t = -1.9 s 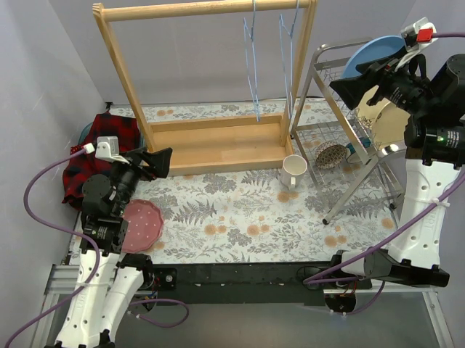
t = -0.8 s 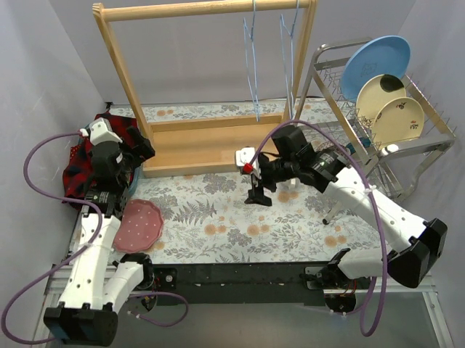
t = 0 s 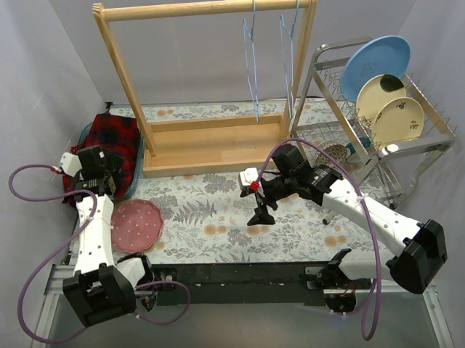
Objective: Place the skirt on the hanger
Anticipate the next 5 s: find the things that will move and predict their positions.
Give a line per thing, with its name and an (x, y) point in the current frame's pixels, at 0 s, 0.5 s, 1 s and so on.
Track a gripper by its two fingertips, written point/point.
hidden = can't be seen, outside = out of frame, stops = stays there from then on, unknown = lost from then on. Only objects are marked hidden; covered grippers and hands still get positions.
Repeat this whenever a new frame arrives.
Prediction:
red plaid skirt: (100, 159) (100, 159) (98, 149) (112, 142) (156, 172) (199, 202) (236, 228) (234, 233) (234, 235) (233, 238) (232, 240)
robot's left gripper: (107, 186)/(116, 163) (113, 184)/(115, 181) (96, 130)/(96, 129) (108, 75)/(109, 74) (139, 70)/(140, 71) (219, 98)/(219, 98) (246, 209)/(247, 209) (220, 258)/(221, 258) (201, 255)/(215, 254) (209, 193)/(230, 188) (212, 195)/(233, 193)
robot's right gripper: (246, 223)/(240, 198) (246, 224)/(240, 198) (246, 223)/(240, 197) (247, 222)/(242, 196) (254, 214)/(251, 188) (269, 194)/(273, 168) (279, 192)/(285, 166) (268, 210)/(268, 186) (268, 217)/(268, 195) (274, 227)/(274, 227) (278, 238)/(278, 237)

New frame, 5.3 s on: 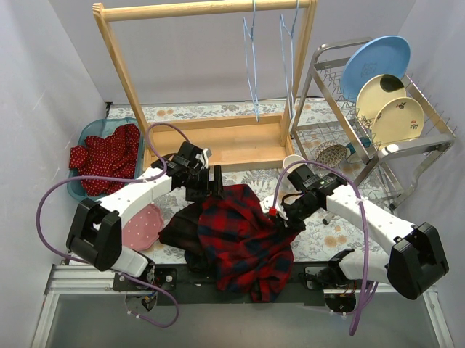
red plaid skirt: (232, 240) (235, 222) (240, 194) (238, 205) (236, 216) stops
robot's left gripper: (206, 201)/(226, 199) (219, 195)/(220, 195) (184, 118)/(186, 118) (192, 226)/(205, 219) (232, 215)/(247, 213) (262, 206)/(282, 208) (262, 203)/(270, 205) (242, 206)/(249, 207) (216, 201)/(222, 201) (238, 199)/(250, 199) (249, 200)/(250, 201)
robot's right gripper: (277, 236)/(277, 235) (269, 204)/(269, 204) (269, 140)/(269, 139) (282, 255)/(272, 239) (283, 181)/(290, 161) (286, 176)/(296, 162) (284, 174)/(295, 160) (283, 175)/(293, 162) (278, 174)/(288, 160) (281, 174)/(292, 160) (281, 176)/(292, 162)

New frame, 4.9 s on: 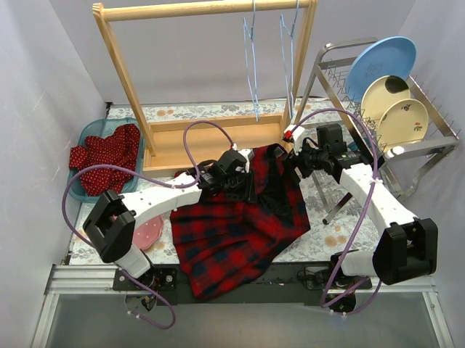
red plaid skirt: (235, 217) (232, 219) (230, 220) (229, 221) (229, 221) (226, 222) (232, 213) (238, 204) (235, 222) stops
robot's left gripper: (250, 199)/(255, 199) (235, 199)/(236, 199) (215, 198)/(216, 198) (201, 200)/(202, 200) (196, 202)/(198, 202) (186, 199)/(187, 199) (162, 161)/(164, 161) (157, 160)/(158, 160) (186, 184)/(187, 184) (190, 187)/(192, 187) (198, 188)/(199, 188)
robot's right gripper: (282, 176)/(293, 162) (281, 177)/(291, 163) (275, 174)/(285, 160) (274, 171)/(284, 157) (275, 171)/(284, 157) (282, 174)/(282, 174) (310, 139)/(310, 139) (314, 151)/(314, 151) (298, 178)/(298, 178) (293, 181)/(297, 176) (289, 166)/(295, 153)

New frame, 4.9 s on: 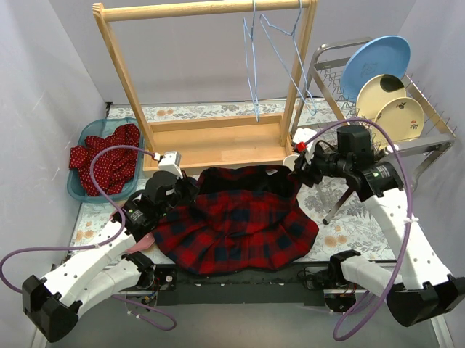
blue wire hanger: (292, 56) (292, 56) (292, 57) (287, 58) (281, 56) (287, 56) (296, 60) (308, 91) (320, 131) (287, 167) (264, 185)
robot's left gripper: (197, 188)/(198, 188) (198, 189)/(199, 189) (198, 189)/(199, 189) (198, 189)/(199, 189) (198, 189)/(199, 189) (198, 189)/(199, 189) (198, 189)/(199, 189) (198, 189)/(199, 189) (199, 186)/(200, 186) (193, 184)/(195, 184) (191, 180)/(193, 180)
robot's right gripper: (289, 174)/(294, 162) (294, 93)/(306, 81) (295, 68)/(304, 63) (294, 68)/(295, 67) (289, 69)/(292, 67) (292, 63)/(292, 63) (310, 73)/(310, 73) (325, 109)/(325, 109) (341, 148)/(341, 148) (306, 178)/(306, 178) (289, 191)/(289, 191)

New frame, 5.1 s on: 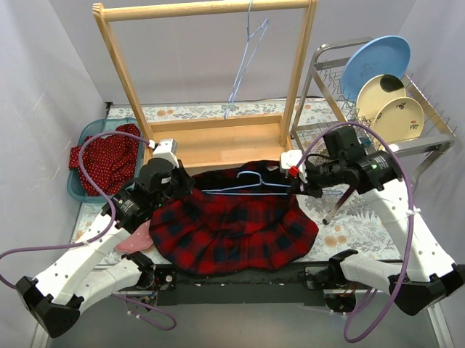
red plaid skirt: (233, 220) (233, 220) (233, 221) (233, 222) (233, 222) (233, 222) (233, 222) (228, 224) (226, 225) stops
blue wire hanger: (262, 187) (257, 181) (245, 180) (237, 181) (237, 181) (240, 181) (240, 182) (233, 181) (226, 181) (220, 180) (218, 179)
robot's left gripper: (192, 180)/(193, 180) (193, 182)/(195, 182) (207, 179)/(208, 179) (191, 177)/(214, 186) (186, 180)/(204, 202) (202, 182)/(211, 197) (210, 193)/(211, 195) (203, 194)/(204, 197) (196, 194)/(197, 196) (191, 195)/(192, 197) (190, 195)/(192, 197)
robot's right gripper: (286, 191)/(286, 191) (280, 176)/(280, 176) (257, 180)/(257, 180) (250, 182)/(250, 182) (250, 180)/(250, 180) (255, 180)/(255, 180) (254, 181)/(254, 181) (250, 184)/(249, 178) (264, 159)/(270, 137) (282, 150)/(292, 138) (267, 163)/(275, 153)

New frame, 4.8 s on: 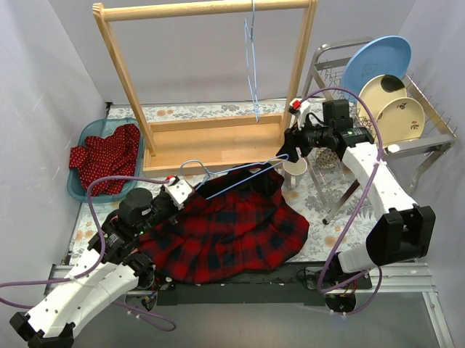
red plaid skirt: (223, 227) (223, 226) (222, 226) (225, 223) (226, 218) (227, 218) (226, 219) (219, 221) (213, 219) stops
blue wire hanger: (219, 180) (216, 178) (213, 176) (216, 177) (217, 175) (217, 177) (217, 179) (217, 182) (219, 181) (224, 183) (227, 185)
robot's left gripper: (190, 195)/(192, 197) (188, 194)/(190, 196) (186, 193)/(188, 195) (188, 193)/(189, 195) (189, 191)/(191, 193) (190, 186)/(191, 188) (185, 189)/(187, 191) (174, 184)/(176, 186) (181, 184)/(183, 186) (187, 187)/(190, 190) (190, 188)/(192, 191)
robot's right gripper: (276, 155)/(284, 145) (264, 170)/(271, 159) (270, 171)/(270, 171) (279, 151)/(279, 151) (280, 147)/(280, 147) (278, 145)/(278, 145) (249, 150)/(249, 150) (241, 220)/(241, 220) (252, 223)/(248, 213) (275, 169)/(277, 149) (259, 191)/(254, 174)

